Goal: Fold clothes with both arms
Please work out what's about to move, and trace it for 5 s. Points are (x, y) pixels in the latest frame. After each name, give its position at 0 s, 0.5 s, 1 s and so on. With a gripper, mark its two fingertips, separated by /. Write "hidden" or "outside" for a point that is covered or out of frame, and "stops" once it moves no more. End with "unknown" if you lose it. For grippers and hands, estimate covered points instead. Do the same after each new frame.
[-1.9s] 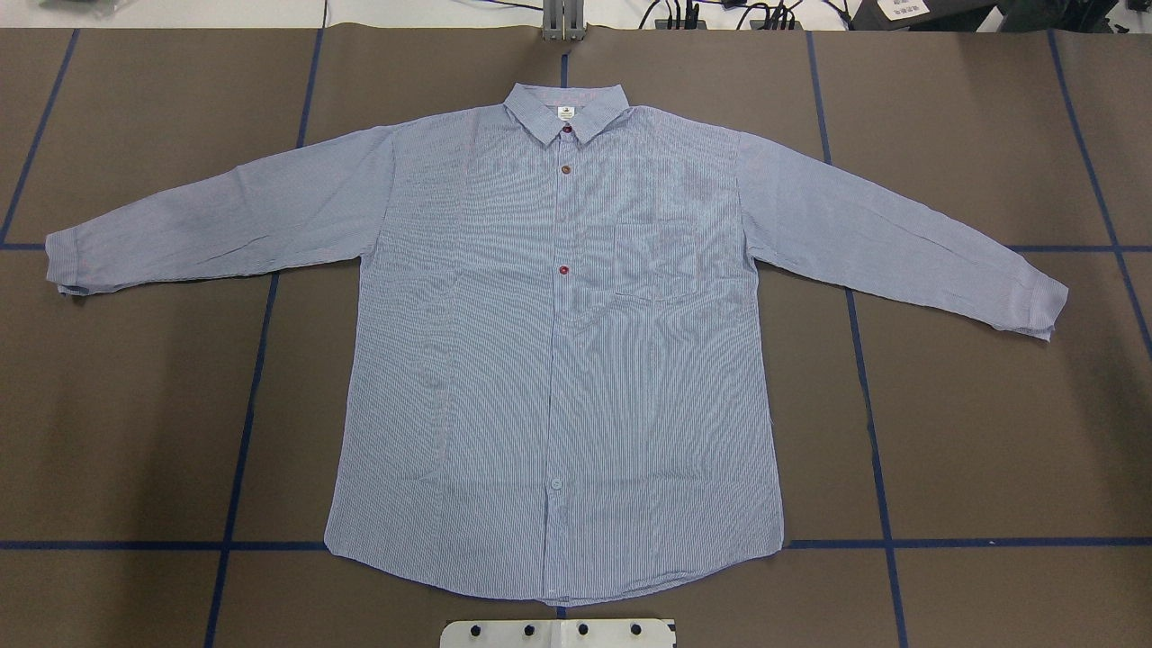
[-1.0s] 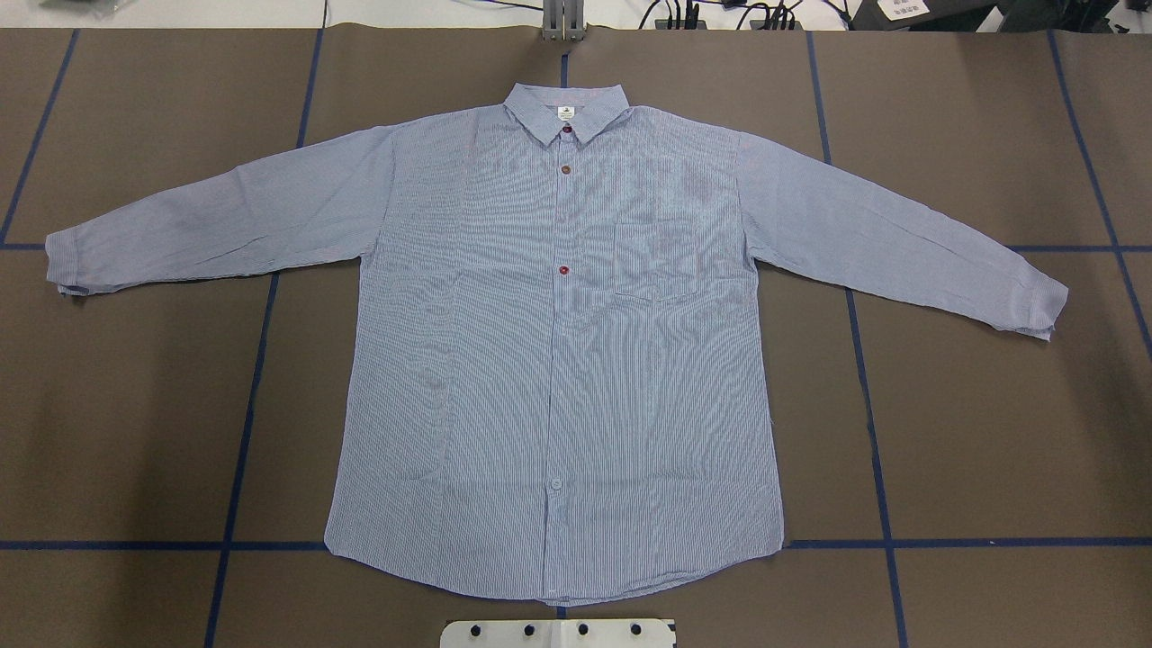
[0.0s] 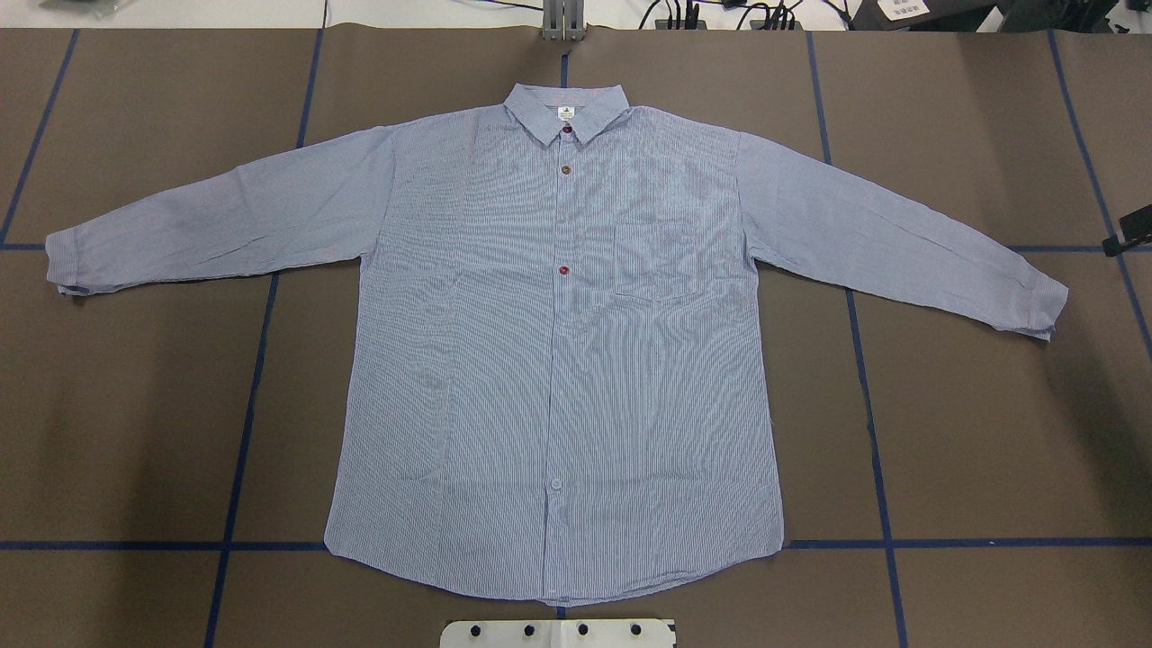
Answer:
light blue striped shirt: (558, 331) (558, 331) (558, 331) (558, 331) (558, 331) (551, 331) (540, 332) (524, 336) (514, 340) stops
robot's right gripper: (1108, 251)/outside (1047, 284)/(1107, 304) (1015, 297)/(1071, 329) (1013, 305)/(1062, 335) (1027, 321)/(1039, 329) (1001, 295)/(1003, 296) (839, 221)/(842, 222) (647, 171)/(649, 173) (521, 171)/(524, 172) (485, 187)/(490, 189) (448, 174)/(487, 197)

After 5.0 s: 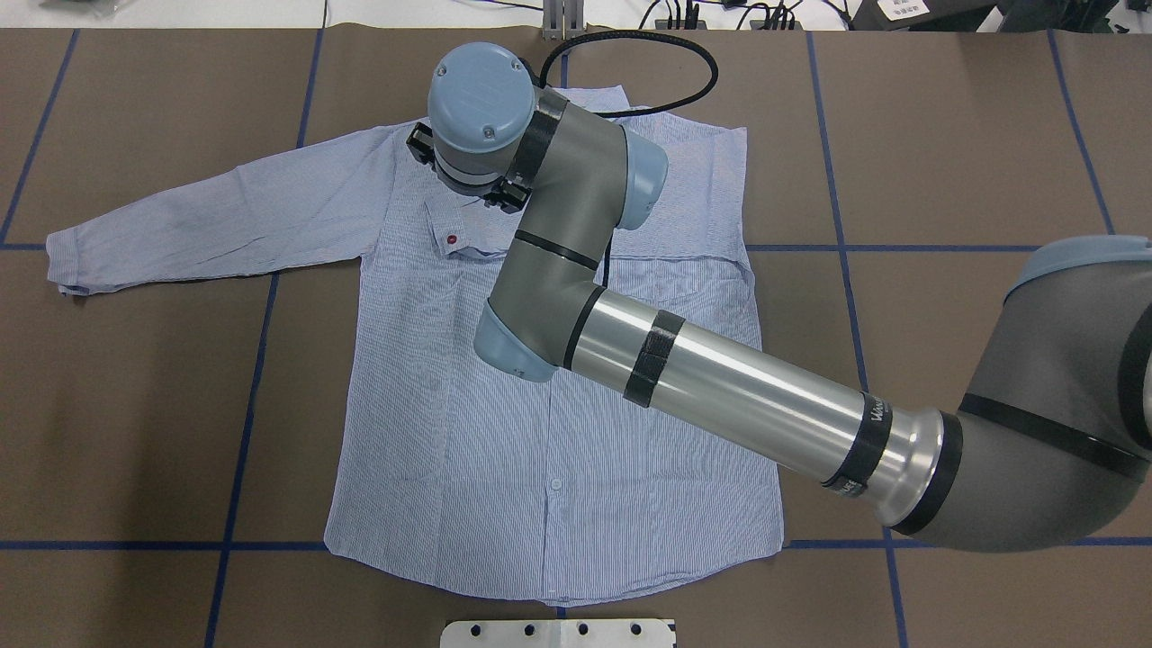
light blue striped shirt: (513, 340) (513, 340) (513, 340) (513, 340) (513, 340) (513, 340) (516, 340) (531, 341) (554, 351) stops
robot's left gripper: outside outside outside/(48, 245) (13, 256)/(71, 250) (33, 274)/(83, 269) (58, 285)/(84, 280) (98, 250)/(100, 249) (272, 166)/(274, 166) (511, 186)/(514, 186) (634, 215)/(637, 214) (630, 237)/(668, 223)
robot's right gripper: (448, 175)/(487, 197) (508, 143)/(566, 181) (618, 163)/(675, 199) (647, 171)/(704, 206) (646, 170)/(703, 206) (646, 169)/(703, 205) (643, 169)/(700, 205) (669, 156)/(726, 193) (807, 143)/(868, 174) (864, 152)/(925, 179) (866, 159)/(928, 187)

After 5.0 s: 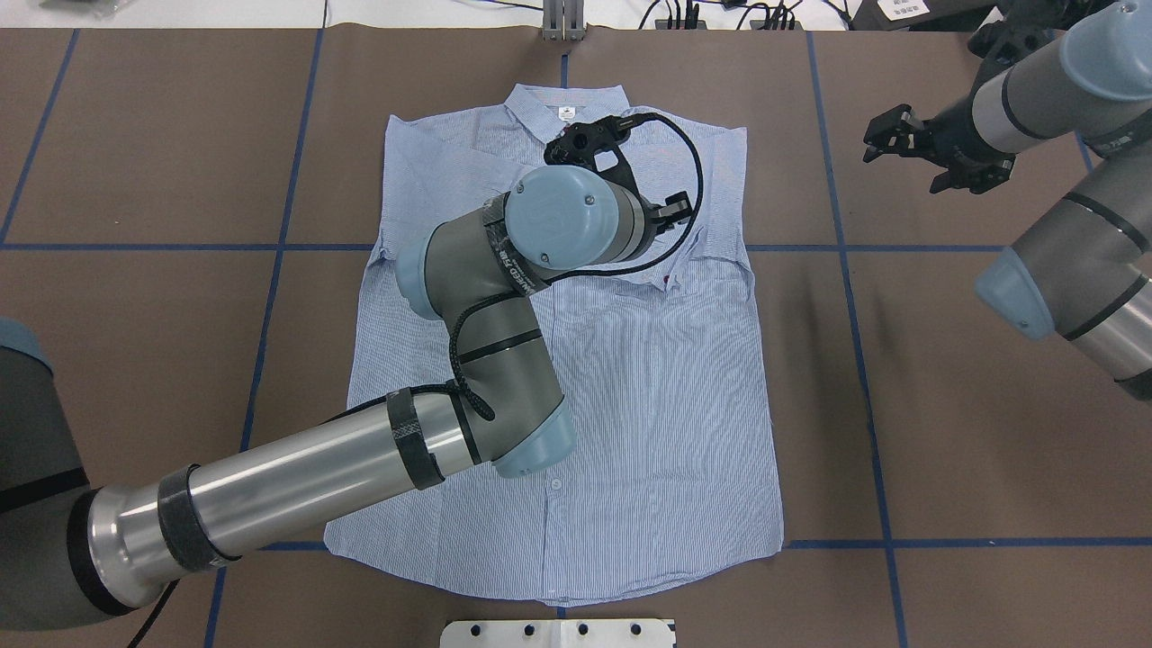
robot's left gripper: (630, 237)/(667, 223) (602, 241)/(668, 218) (502, 238)/(568, 227) (454, 253)/(519, 248) (448, 257)/(512, 251) (446, 259)/(510, 252) (435, 269)/(499, 259) (349, 383)/(417, 369) (303, 501)/(362, 486) (305, 527)/(349, 513) (307, 529)/(345, 517)
robot's right gripper: (867, 159)/(928, 186) (788, 222)/(845, 254) (701, 367)/(761, 407) (726, 499)/(785, 545) (751, 528)/(801, 568) (752, 534)/(798, 570) (772, 553)/(773, 553) stops

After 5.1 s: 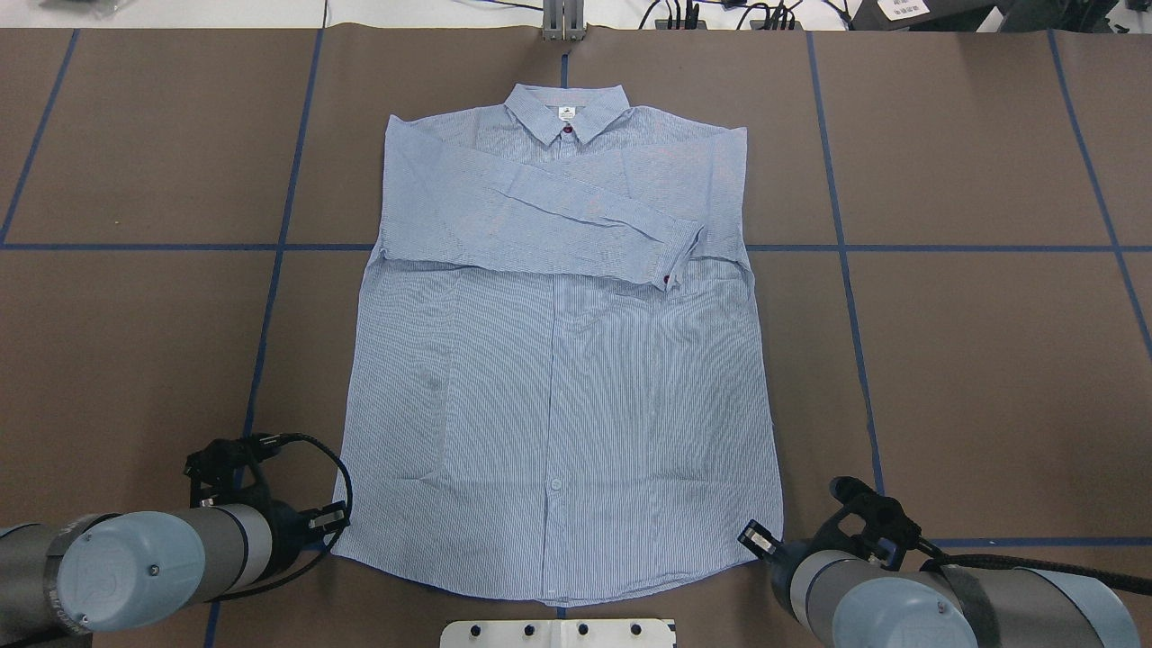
light blue striped shirt: (560, 355) (560, 355) (560, 355) (556, 362) (551, 360) (551, 321) (544, 266) (547, 242) (552, 237) (550, 231) (546, 223)
robot's left gripper: (309, 529)/(345, 517) (316, 532)/(342, 524) (331, 532)/(331, 531) (331, 539)/(332, 539) (314, 544)/(314, 544) (338, 381)/(338, 380) (292, 244)/(293, 244) (316, 196)/(316, 196) (345, 168)/(346, 168) (366, 130)/(366, 129) (358, 121)/(359, 120)
robot's right gripper: (769, 553)/(769, 553) (768, 552)/(768, 552) (767, 552)/(767, 552) (763, 550)/(764, 551) (763, 520)/(763, 520) (771, 406)/(771, 406) (799, 287)/(799, 287) (773, 211)/(774, 212) (766, 188)/(767, 189) (735, 169)/(735, 170) (730, 149)/(734, 153)

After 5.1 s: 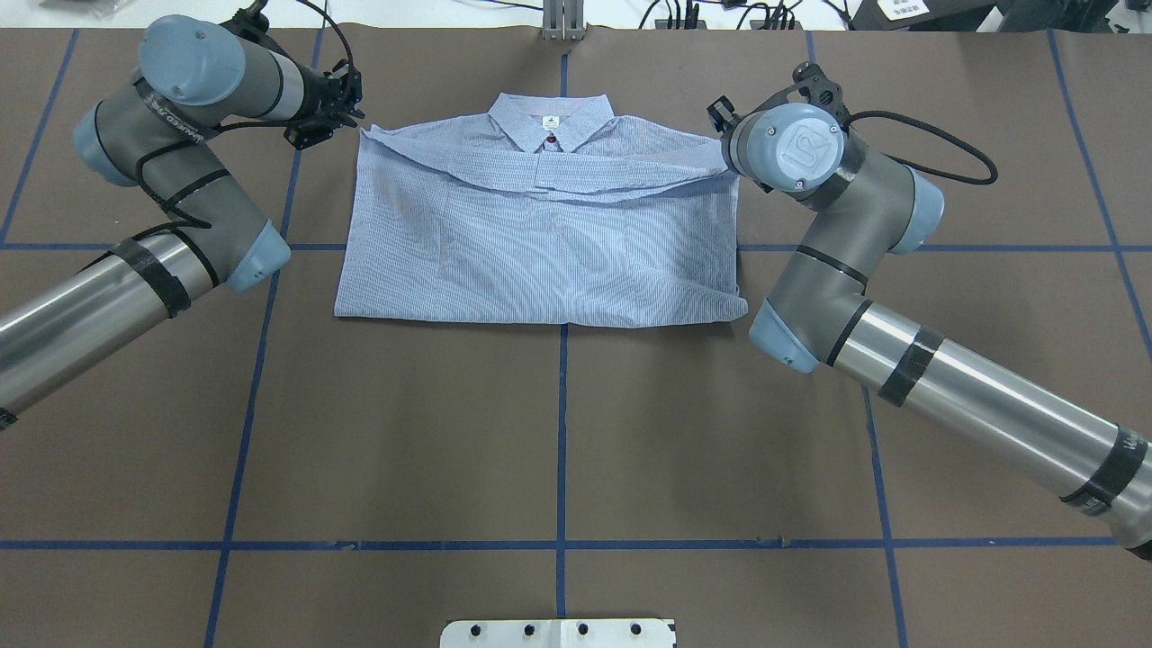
light blue striped shirt: (545, 221) (545, 221) (545, 221) (545, 221) (545, 221) (545, 221) (546, 224) (567, 272) (623, 396) (639, 428) (639, 428)
robot's left gripper: (355, 121)/(360, 115) (331, 99)/(344, 85) (310, 81)/(323, 67) (307, 77)/(320, 62) (304, 77)/(317, 62) (300, 79)/(313, 64) (299, 79)/(312, 64) (306, 77)/(319, 63) (333, 99)/(347, 83) (335, 212)/(356, 191) (359, 328)/(389, 302)
robot's right gripper: (728, 140)/(736, 151) (718, 110)/(749, 157) (723, 201)/(759, 254) (719, 290)/(757, 339) (717, 296)/(753, 341) (713, 275)/(742, 314) (719, 278)/(725, 288) (723, 360)/(723, 360) (744, 588)/(745, 589) (781, 624)/outside (736, 428)/(804, 480)

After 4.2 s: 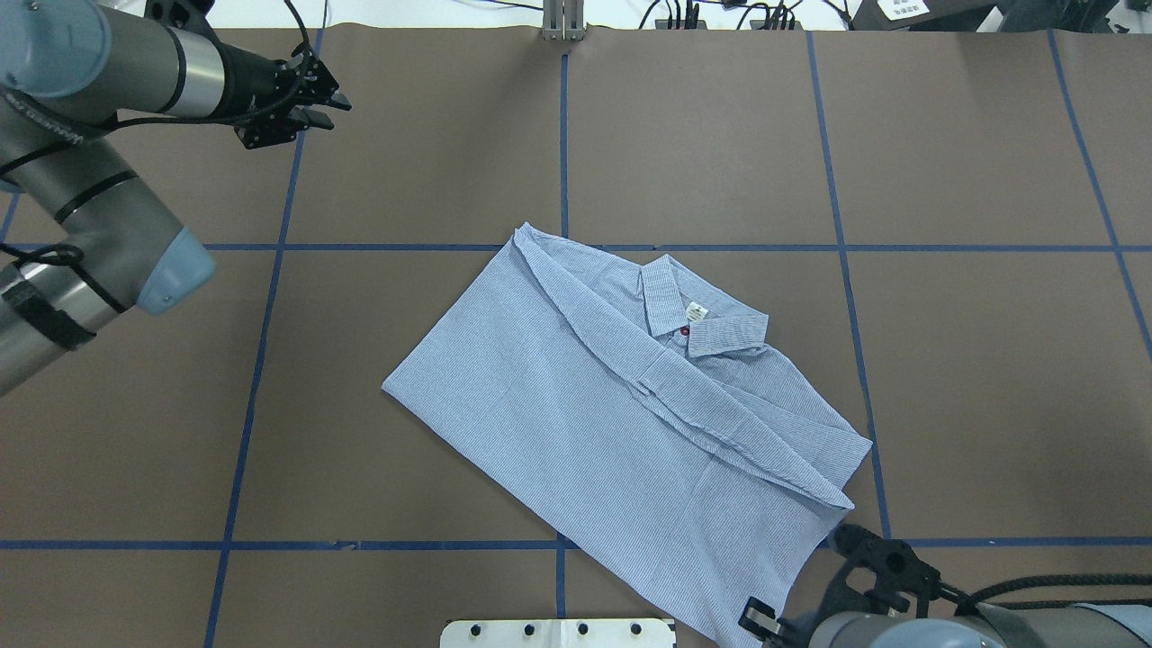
light blue striped shirt: (639, 428) (639, 428) (639, 428) (639, 428) (639, 428) (639, 428) (639, 428) (639, 428) (610, 404) (582, 378) (558, 355)
robot's left gripper: (333, 126)/(348, 110) (336, 249)/(362, 225) (372, 357)/(403, 331) (392, 388)/(424, 362) (392, 390)/(424, 364) (387, 394)/(419, 367) (393, 406)/(422, 380) (410, 401)/(414, 398) (397, 339)/(398, 339) (407, 189)/(408, 188) (396, 151)/(414, 141)
robot's right gripper: (773, 633)/(783, 639) (768, 573)/(840, 619) (730, 374)/(796, 424) (732, 318)/(796, 363) (737, 322)/(799, 366) (738, 323)/(800, 366) (730, 320)/(790, 363) (729, 320)/(789, 363) (730, 321)/(789, 364) (718, 318)/(776, 361) (676, 303)/(730, 350)

